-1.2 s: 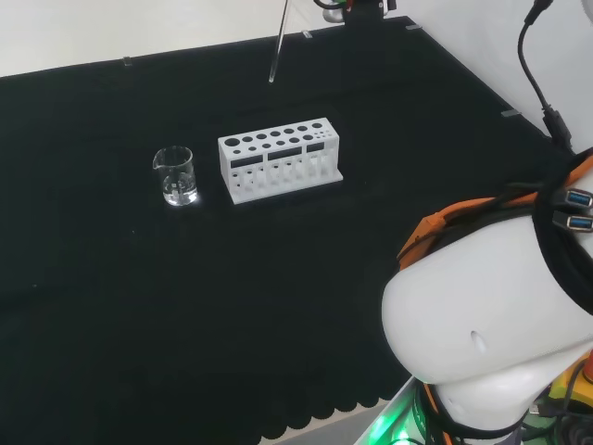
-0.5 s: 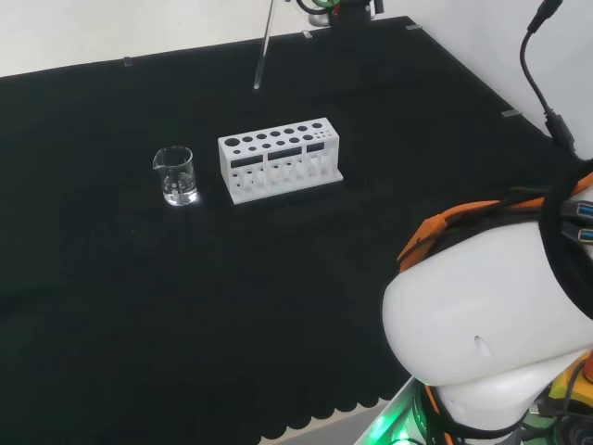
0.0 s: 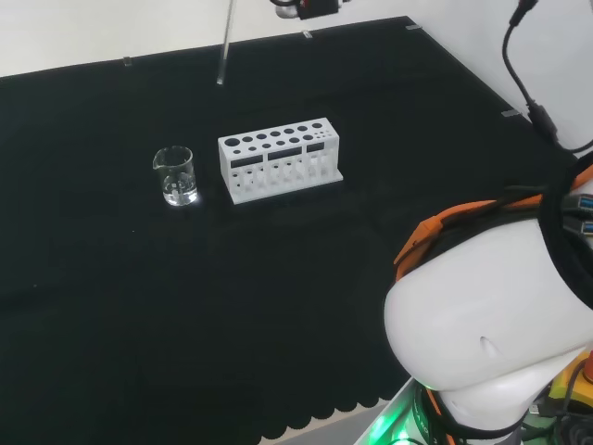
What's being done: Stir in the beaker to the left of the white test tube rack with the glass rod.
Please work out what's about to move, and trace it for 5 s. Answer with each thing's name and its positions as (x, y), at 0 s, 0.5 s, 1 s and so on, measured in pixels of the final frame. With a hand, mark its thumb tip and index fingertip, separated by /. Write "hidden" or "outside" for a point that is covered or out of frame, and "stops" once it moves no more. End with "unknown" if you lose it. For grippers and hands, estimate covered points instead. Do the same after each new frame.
glass rod: (228, 28) (197, 42) (167, 57) (162, 67) (172, 76) (173, 90) (171, 96) (171, 105) (171, 111) (166, 119) (164, 127)
five-fingered robot hand: outside outside (157, 17)/(152, 6) (164, 22)/(160, 12) (173, 32)/(169, 22) (175, 47)/(170, 38) (171, 55)/(167, 45) (172, 64)/(168, 55) (171, 71)/(166, 62) (165, 79)/(161, 70) (162, 88)/(158, 79)

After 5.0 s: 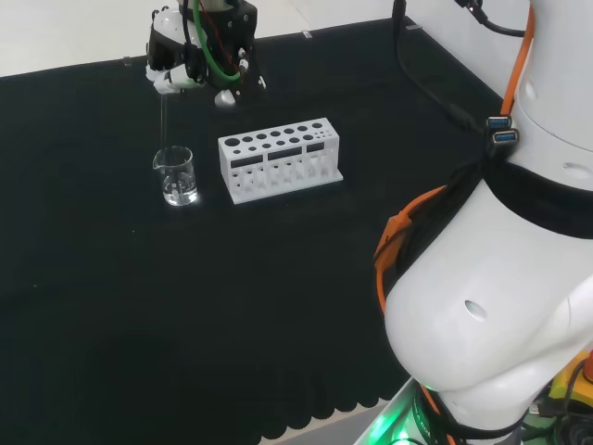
glass rod: (164, 127) (168, 128) (171, 129) (174, 129) (176, 128) (173, 122) (176, 120) (183, 127) (174, 130) (172, 128) (180, 125)
five-fingered robot hand: (162, 88)/(158, 79) (168, 89)/(163, 80) (171, 90)/(166, 81) (174, 91)/(169, 82) (176, 90)/(171, 82) (173, 83)/(167, 75) (176, 81)/(170, 72) (183, 89)/(177, 80) (173, 93)/(168, 84) (172, 90)/(166, 81) (180, 87)/(174, 78)

